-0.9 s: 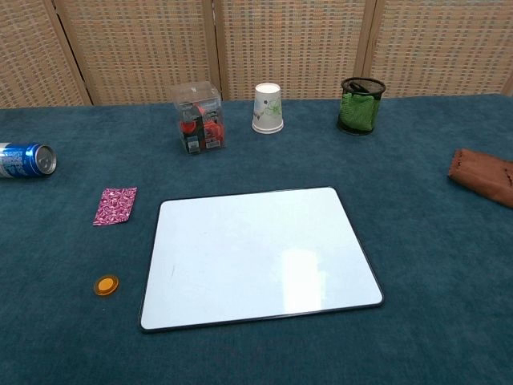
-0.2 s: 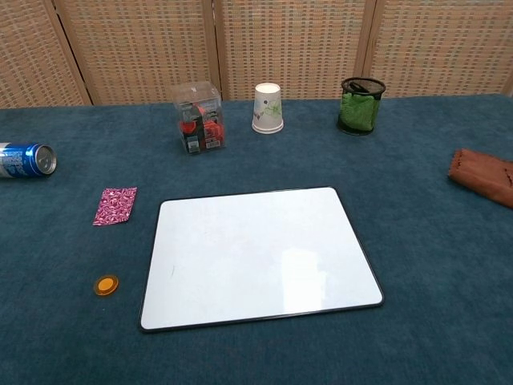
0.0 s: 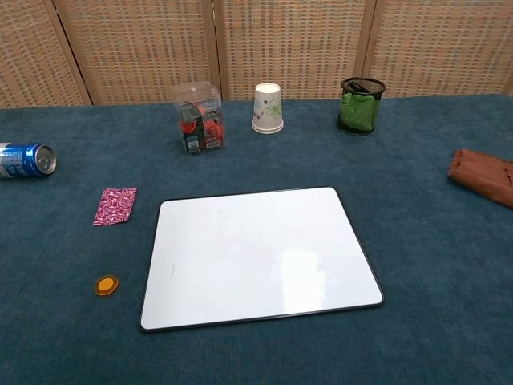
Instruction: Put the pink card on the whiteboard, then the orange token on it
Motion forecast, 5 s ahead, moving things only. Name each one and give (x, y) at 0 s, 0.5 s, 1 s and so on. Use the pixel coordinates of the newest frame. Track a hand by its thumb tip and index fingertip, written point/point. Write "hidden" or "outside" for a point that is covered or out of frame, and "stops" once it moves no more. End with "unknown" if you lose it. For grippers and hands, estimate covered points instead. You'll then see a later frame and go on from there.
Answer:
pink patterned card: (115, 206) (115, 206) (115, 206) (115, 206) (115, 206) (115, 206) (115, 205) (114, 204) (109, 198) (130, 186) (187, 201)
left robot hand: outside (51, 206)/(82, 156) (87, 217)/(112, 171) (101, 218)/(122, 175) (105, 224)/(123, 184) (107, 227)/(124, 187) (107, 228)/(124, 188) (107, 227)/(122, 187) (103, 220)/(117, 181) (118, 206)/(135, 169) (177, 216)/(188, 183)

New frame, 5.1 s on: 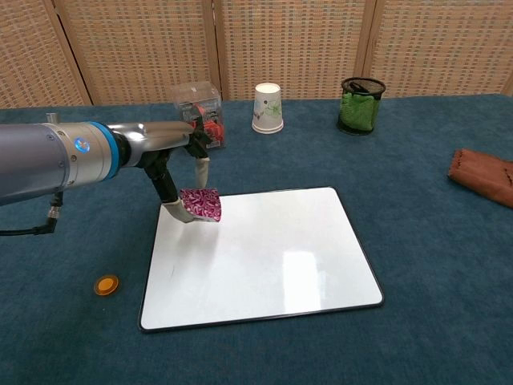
pink patterned card: (200, 205) (236, 230) stops
round orange token: (106, 285) (106, 285) (106, 285) (106, 285) (106, 285) (106, 285) (106, 285) (104, 282) (127, 258) (191, 206) (231, 219)
left robot hand: (191, 220)/(200, 188) (219, 236)/(245, 161) (176, 239)/(214, 181) (84, 286)/(122, 242) (86, 295)/(120, 256) (92, 302)/(123, 266) (98, 301)/(123, 271) (97, 295)/(118, 272) (120, 270)/(137, 251) (188, 218)/(201, 201) (229, 230)/(239, 211)

